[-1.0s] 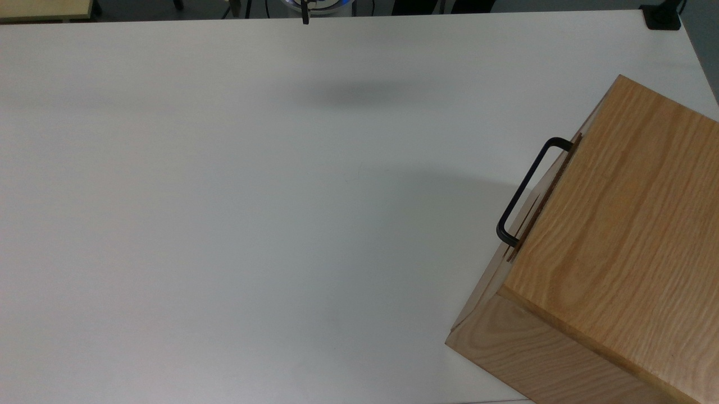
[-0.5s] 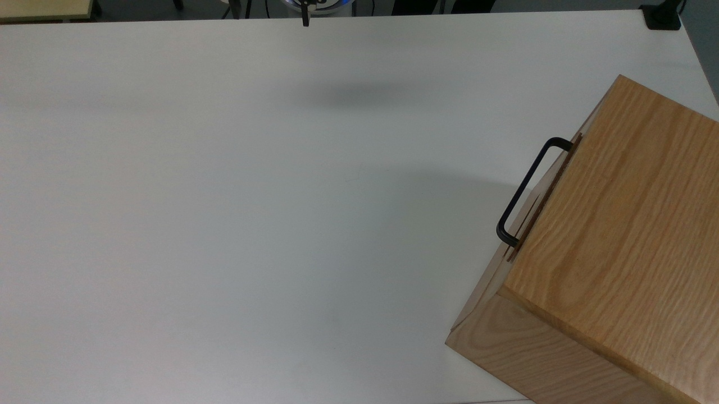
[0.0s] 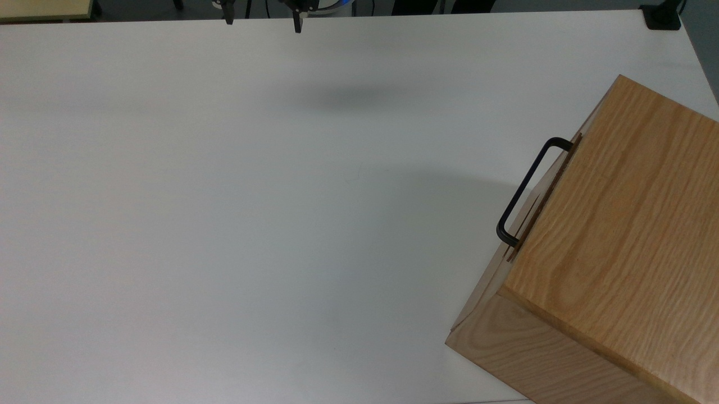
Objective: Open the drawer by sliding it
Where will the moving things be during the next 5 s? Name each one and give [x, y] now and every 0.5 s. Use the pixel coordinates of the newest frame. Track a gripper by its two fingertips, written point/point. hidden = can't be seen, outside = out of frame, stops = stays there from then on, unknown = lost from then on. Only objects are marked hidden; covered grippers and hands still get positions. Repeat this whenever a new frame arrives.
gripper: [234, 21]/[296, 29] [273, 63]/[332, 74] [368, 125]/[427, 135] [448, 164]/[506, 172] [503, 183]/[559, 186] [526, 188]/[557, 189] [525, 188]/[557, 189] [491, 182]/[542, 186] [500, 183]/[532, 186] [510, 183]/[531, 185] [520, 183]/[530, 183]

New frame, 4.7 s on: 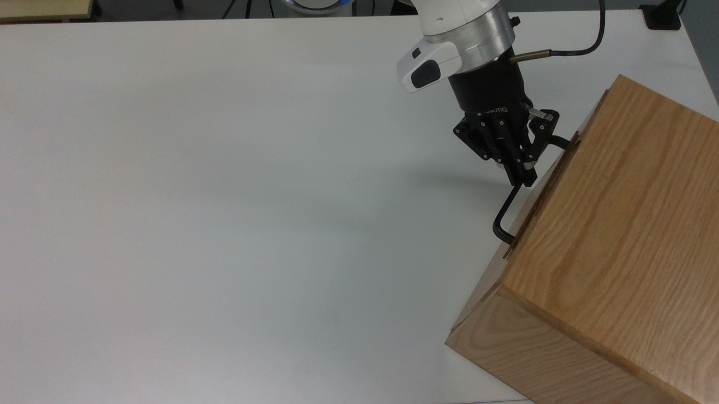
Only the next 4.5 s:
wooden drawer with black handle: [631, 251] [621, 246] [555, 211] [484, 174] [458, 161] stops
gripper: [521, 183]/[530, 183] [514, 181]/[524, 181] [451, 150]/[460, 151] [370, 122]/[378, 124] [300, 96]/[328, 105] [210, 24]/[266, 32] [220, 7]/[283, 14] [250, 8]/[314, 11] [244, 9]/[308, 15] [243, 9]/[307, 15]

